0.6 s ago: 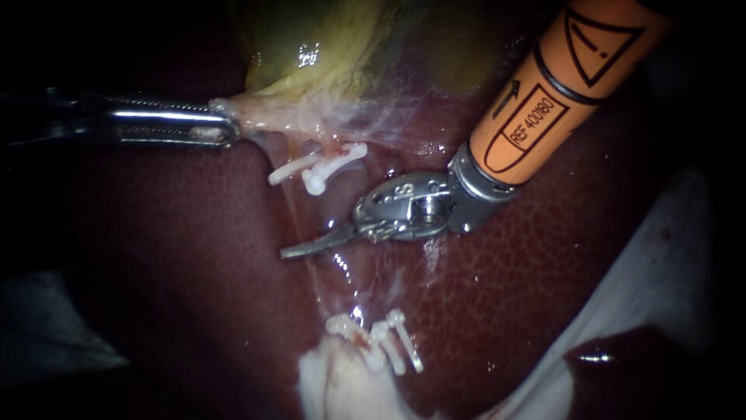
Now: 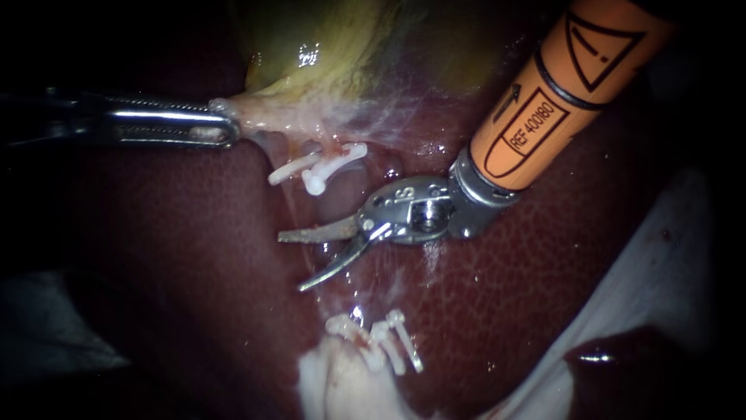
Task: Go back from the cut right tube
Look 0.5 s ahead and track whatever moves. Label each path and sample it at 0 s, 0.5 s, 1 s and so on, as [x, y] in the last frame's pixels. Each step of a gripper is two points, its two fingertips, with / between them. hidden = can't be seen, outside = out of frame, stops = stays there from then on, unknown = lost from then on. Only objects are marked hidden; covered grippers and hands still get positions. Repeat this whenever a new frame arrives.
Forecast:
right gripper: [277, 237]/[300, 289] [371, 219]/[381, 278]

